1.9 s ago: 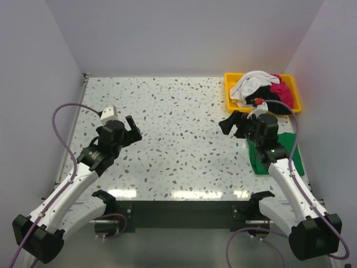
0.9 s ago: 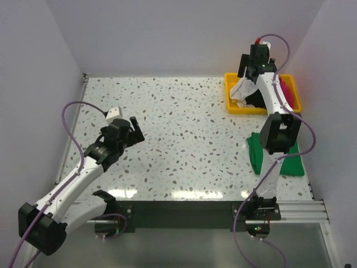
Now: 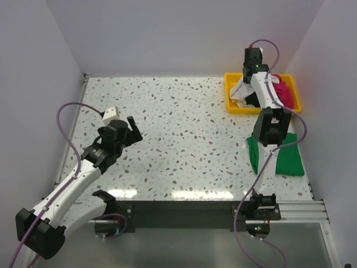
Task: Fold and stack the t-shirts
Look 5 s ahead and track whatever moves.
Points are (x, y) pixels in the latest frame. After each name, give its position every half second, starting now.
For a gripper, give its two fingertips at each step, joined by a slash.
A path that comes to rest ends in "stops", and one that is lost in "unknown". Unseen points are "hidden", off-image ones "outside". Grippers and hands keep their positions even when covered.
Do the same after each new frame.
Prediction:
white t-shirt: (251, 88) (240, 71) (209, 68) (143, 99) (170, 142) (170, 142) (170, 142) (171, 142) (170, 142) (167, 142) (180, 124)
robot's left gripper: (119, 137)/(138, 131) (119, 137)/(138, 130) (120, 137)/(139, 130) (112, 140)/(130, 130) (116, 147)/(134, 138) (129, 145)/(147, 139) (140, 135)/(151, 132) (147, 133)/(147, 133) (144, 127)/(144, 127) (136, 118)/(136, 118) (85, 90)/(85, 90)
robot's right gripper: (253, 81)/(253, 81) (258, 36)/(258, 36) (199, 15)/(199, 15) (175, 33)/(175, 33) (221, 141)/(239, 144) (213, 131)/(232, 134) (210, 128)/(228, 131) (208, 118)/(225, 122) (213, 119)/(218, 120) (226, 108)/(226, 108) (273, 86)/(273, 86)

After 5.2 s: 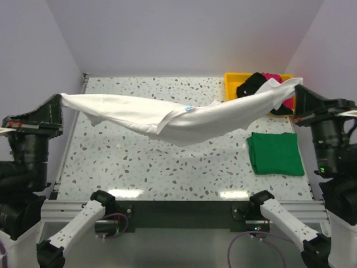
white t-shirt: (187, 117) (191, 145) (174, 150) (174, 150) (174, 147) (176, 139) (183, 127) (184, 124) stops
robot's left gripper: (59, 92)/(59, 92) (61, 86)/(61, 86) (97, 134)/(113, 123) (123, 124)/(140, 117) (134, 133)/(149, 127) (142, 145)/(158, 139) (144, 146)/(161, 140) (119, 164)/(134, 155) (124, 157)/(130, 153) (132, 150)/(132, 150) (132, 151)/(132, 151)
robot's right gripper: (297, 82)/(297, 82) (276, 59)/(276, 59) (195, 110)/(212, 108) (184, 132)/(202, 128) (188, 152)/(205, 150) (183, 113)/(199, 112) (189, 105)/(205, 101) (208, 124)/(227, 126) (216, 135)/(234, 139) (220, 143)/(237, 149) (223, 147)/(234, 152)

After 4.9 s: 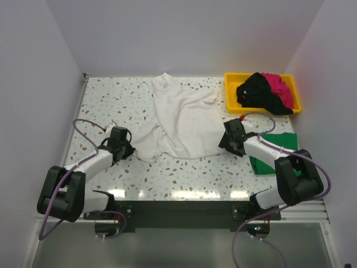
white t-shirt: (184, 124) (184, 124) (182, 116) (175, 130) (168, 143) (165, 144) (164, 140) (161, 145) (161, 148) (161, 151) (161, 152)
robot's left gripper: (132, 151)/(132, 151) (130, 155)/(130, 155) (122, 130)/(122, 130) (59, 82)/(59, 82) (32, 58)/(32, 58) (118, 75)/(118, 75) (131, 88)/(131, 88) (125, 101)/(125, 101) (122, 120)/(122, 120) (117, 125)/(117, 125) (118, 148)/(119, 148)
robot's right gripper: (223, 146)/(235, 151) (228, 149)/(229, 150) (236, 118)/(236, 118) (272, 87)/(272, 87) (286, 93)/(286, 93) (224, 103)/(224, 103) (215, 100)/(215, 100) (217, 108)/(217, 108) (220, 111)/(220, 111) (222, 114)/(222, 114) (223, 129)/(223, 129)

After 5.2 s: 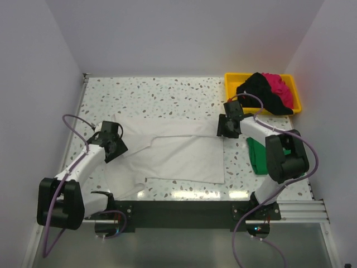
white t-shirt: (161, 152) (161, 152) (161, 152) (161, 145) (162, 135) (162, 130) stops
robot's left gripper: (112, 158)/(123, 151) (113, 136)/(130, 126) (122, 131)/(137, 122) (117, 116)/(131, 106) (120, 103)/(133, 93) (113, 101)/(127, 91) (103, 153)/(118, 141) (105, 169)/(115, 158) (111, 168)/(112, 166) (114, 165)/(114, 165) (114, 164)/(114, 164)
robot's right gripper: (219, 135)/(228, 136) (210, 123)/(227, 126) (200, 121)/(216, 124) (203, 114)/(219, 118) (203, 105)/(219, 107) (201, 101)/(218, 102) (209, 126)/(226, 129) (211, 133)/(228, 137) (212, 135)/(229, 139) (209, 148)/(227, 151) (211, 161)/(219, 162)

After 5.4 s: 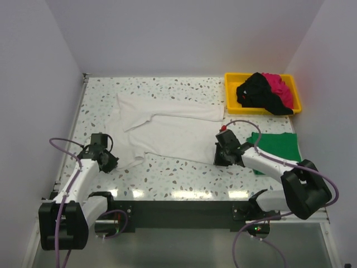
white t-shirt: (162, 131) (164, 134) (165, 133) (166, 129) (167, 126) (166, 122) (166, 122) (166, 122) (166, 122) (169, 124) (176, 129)
robot's left gripper: (115, 166)/(115, 166) (116, 165)/(116, 165) (119, 152)/(119, 152) (121, 134)/(121, 134) (123, 114)/(123, 114) (123, 99)/(123, 99) (127, 97)/(127, 96) (123, 100)/(136, 90) (129, 116)/(143, 106) (134, 113)/(147, 104) (153, 96)/(166, 90)
robot's right gripper: (214, 163)/(214, 163) (217, 168)/(217, 168) (213, 160)/(213, 160) (215, 148)/(215, 148) (218, 140)/(218, 140) (220, 132)/(220, 132) (220, 131)/(221, 131) (215, 121)/(233, 125) (200, 109)/(216, 111) (199, 120)/(214, 122) (182, 153)/(199, 153)

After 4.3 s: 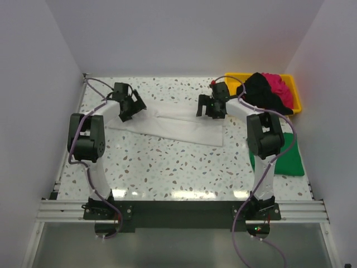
white t-shirt: (166, 122) (177, 129) (175, 129) (173, 130) (173, 130) (173, 130) (173, 130) (173, 130) (174, 128) (174, 122) (175, 116)
robot's left gripper: (132, 118)/(146, 109) (144, 100)/(157, 93) (161, 94)/(174, 87) (170, 91)/(182, 83) (149, 75)/(166, 67) (138, 164)/(154, 158) (145, 178)/(155, 174) (151, 176)/(152, 176) (152, 175)/(152, 175) (154, 164)/(154, 164) (161, 134)/(161, 134)
robot's right gripper: (197, 116)/(213, 117) (193, 140)/(209, 142) (167, 169)/(184, 167) (167, 171)/(185, 168) (189, 148)/(209, 146) (198, 168)/(216, 166) (190, 179)/(207, 177) (190, 179)/(200, 179) (194, 179)/(194, 179) (191, 160)/(191, 160) (190, 131)/(190, 131)

